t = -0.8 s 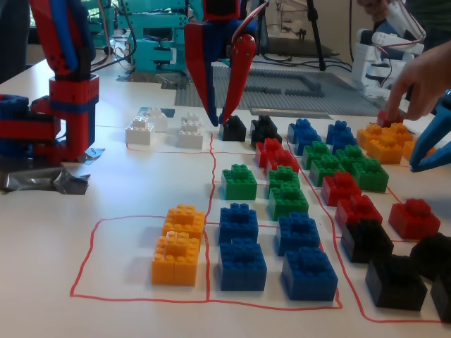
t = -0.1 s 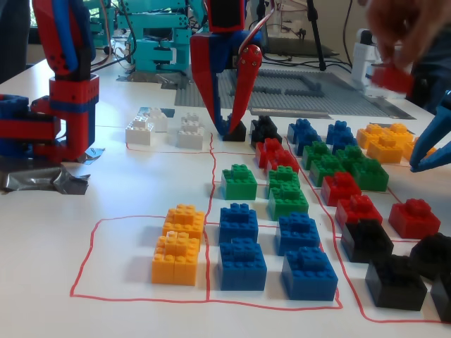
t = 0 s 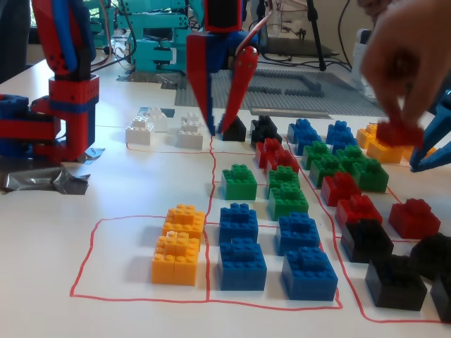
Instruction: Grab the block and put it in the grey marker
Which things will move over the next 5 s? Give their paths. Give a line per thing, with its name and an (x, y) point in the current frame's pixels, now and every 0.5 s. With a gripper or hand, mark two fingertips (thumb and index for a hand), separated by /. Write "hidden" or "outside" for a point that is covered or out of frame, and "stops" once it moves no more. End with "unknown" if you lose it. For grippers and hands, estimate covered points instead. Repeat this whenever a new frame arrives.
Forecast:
green block: (239, 182) (239, 182) (239, 182) (239, 182) (239, 182) (230, 182) (229, 134) (224, 94) (203, 83) (181, 73) (168, 76)
red block: (400, 133) (389, 184) (387, 194) stops
green block: (369, 175) (369, 175) (369, 175) (368, 174) (365, 129) hidden hidden hidden hidden hidden hidden
green block: (351, 161) (351, 161) (351, 161) (353, 163) (354, 120) hidden hidden hidden hidden hidden hidden
left red and blue gripper: (213, 135)/(221, 132) (204, 144)/(258, 141) (205, 159)/(262, 163) (206, 174)/(259, 176) (206, 178)/(259, 182) (206, 184)/(250, 191) (208, 137)/(248, 137) (205, 97)/(241, 92) (190, 86)/(215, 81) (174, 75)/(190, 71) (164, 76)/(175, 72)
human hand on the right: (410, 125)/(395, 124) (399, 177)/(385, 169) (380, 165)/(360, 151) (379, 179)/(353, 147) (381, 143)/(350, 106) outside outside outside outside outside outside
human hand on the left: (384, 10)/(366, 8) (378, 16)/(349, 4) (369, 23)/(340, 11) (373, 14)/(347, 8) (386, 13)/(366, 8) (385, 15)/(364, 10) (384, 16)/(364, 13) (382, 17)/(364, 15) (382, 17)/(364, 15) (382, 17)/(364, 15) (377, 16)/(357, 14)

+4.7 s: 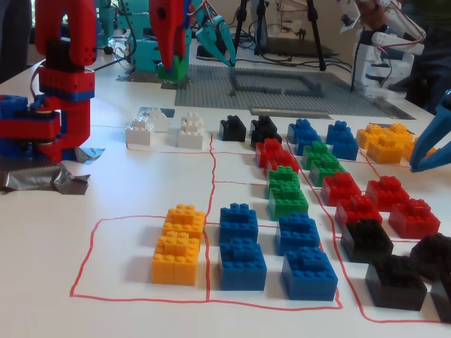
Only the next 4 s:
green block: (173, 69) (165, 81) (158, 94) (150, 106) stops
left red and blue gripper: (168, 70)/(180, 66) (161, 80)/(171, 76) (155, 89)/(163, 85) (148, 98)/(155, 94) (188, 83)/(195, 80) (229, 68)/(235, 65) (262, 64)/(268, 61) (266, 102)/(272, 99) (279, 118)/(286, 115)
human hand on the left: (382, 17)/(364, 15) (373, 15)/(353, 13) (365, 13)/(342, 10) (356, 11)/(331, 7) (353, 10)/(329, 6) (351, 10)/(326, 6) (350, 9)/(326, 6) (355, 10)/(333, 9) (359, 11)/(335, 10)

